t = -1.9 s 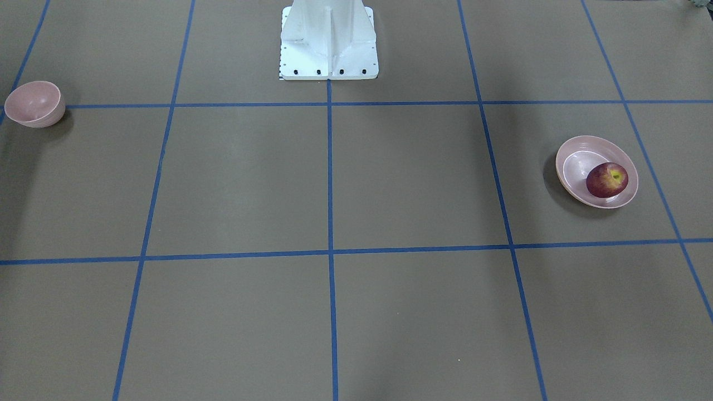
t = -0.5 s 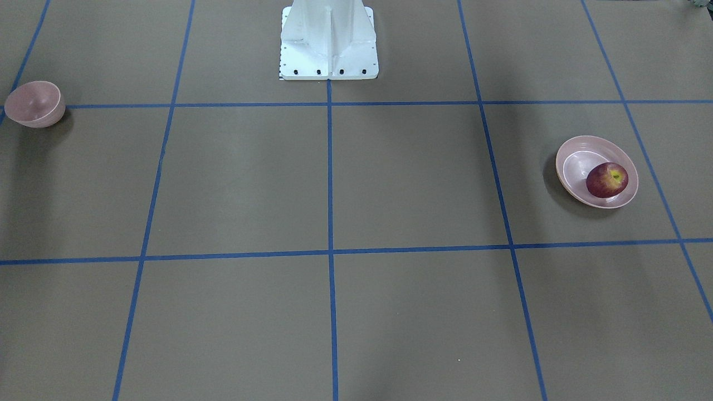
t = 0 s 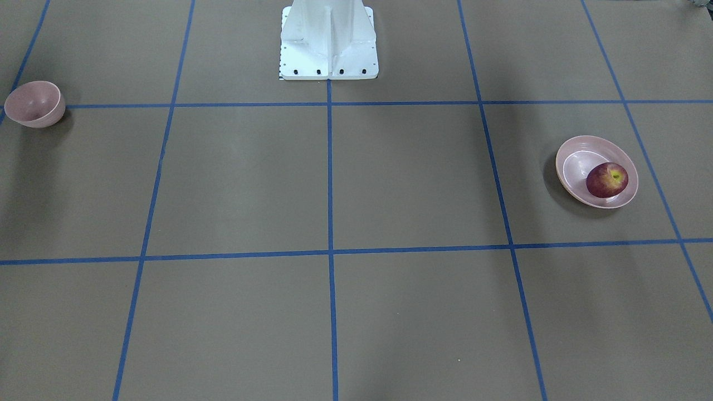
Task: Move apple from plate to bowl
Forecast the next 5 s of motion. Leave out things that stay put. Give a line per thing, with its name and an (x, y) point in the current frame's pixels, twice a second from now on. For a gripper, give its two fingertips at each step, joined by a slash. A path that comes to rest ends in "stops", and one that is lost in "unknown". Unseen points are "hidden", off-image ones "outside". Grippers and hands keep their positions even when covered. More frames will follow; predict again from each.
small pink bowl: (35, 105) (35, 105) (35, 105) (35, 105) (35, 105) (38, 105) (47, 105) (59, 114) (86, 164) (174, 190) (276, 211)
robot's right gripper: outside outside (2, 107)/outside (22, 115)/outside (30, 124)/outside (25, 123)/(7, 131) (26, 121)/(24, 121) (44, 133)/(43, 133) (77, 185)/(76, 185) (181, 217)/(179, 217) (270, 224)/(268, 225)

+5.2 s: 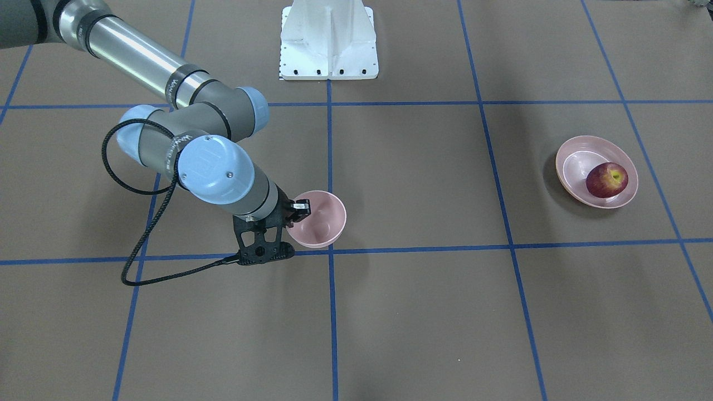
small pink bowl: (316, 219) (322, 219) (328, 218) stops
robot's left gripper: outside outside outside outside/(684, 177) (664, 185)/(628, 188) (645, 181)/(609, 183) (638, 180)/(602, 182) (631, 179)/(596, 181) (622, 179)/(587, 181) (619, 181)/(586, 182) (623, 176)/(593, 176)
robot's right gripper: (288, 227)/(287, 228) (307, 225)/(305, 225) (314, 224)/(295, 229) (291, 238)/(247, 245) (249, 238)/(204, 245) (235, 232)/(190, 239) (234, 231)/(189, 238) (233, 232)/(187, 239) stops

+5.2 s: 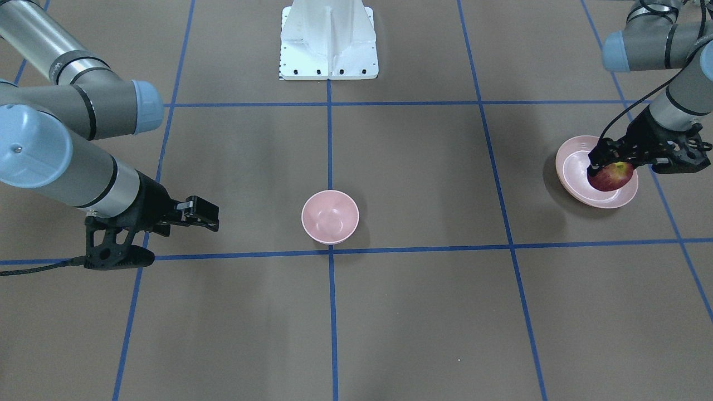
red apple: (610, 174) (514, 186) (421, 198) (367, 205) (345, 210) (331, 214) (330, 216) stops
robot's left gripper: (620, 173)/(589, 174) (540, 181)/(506, 184) (424, 190)/(390, 196) (369, 211)/(335, 218) (350, 213)/(317, 220) (346, 205)/(314, 212) (346, 205)/(314, 212) (350, 209)/(312, 217) (360, 211)/(320, 216) (456, 223)/(415, 222) (597, 239)/(549, 238)
robot's right gripper: (217, 230)/(173, 236) (160, 239)/(114, 244) (110, 242)/(59, 247) (50, 234)/outside (31, 232)/outside (27, 224)/outside (27, 221)/outside (27, 220)/outside (16, 221)/outside outside outside

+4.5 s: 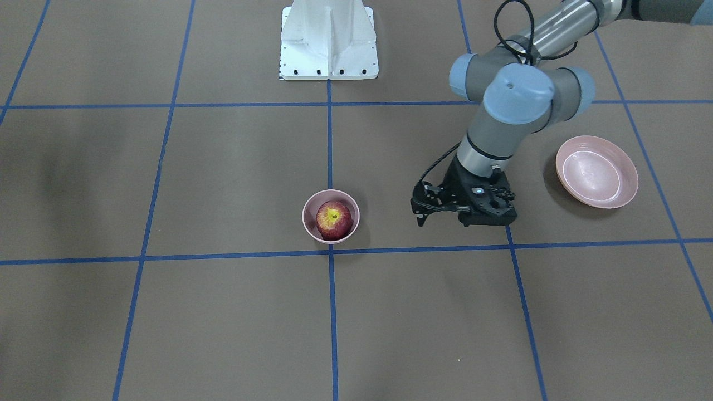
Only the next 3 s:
robot's left gripper: (459, 224)/(417, 222) (600, 239)/(553, 238) outside/(690, 209) outside outside outside outside

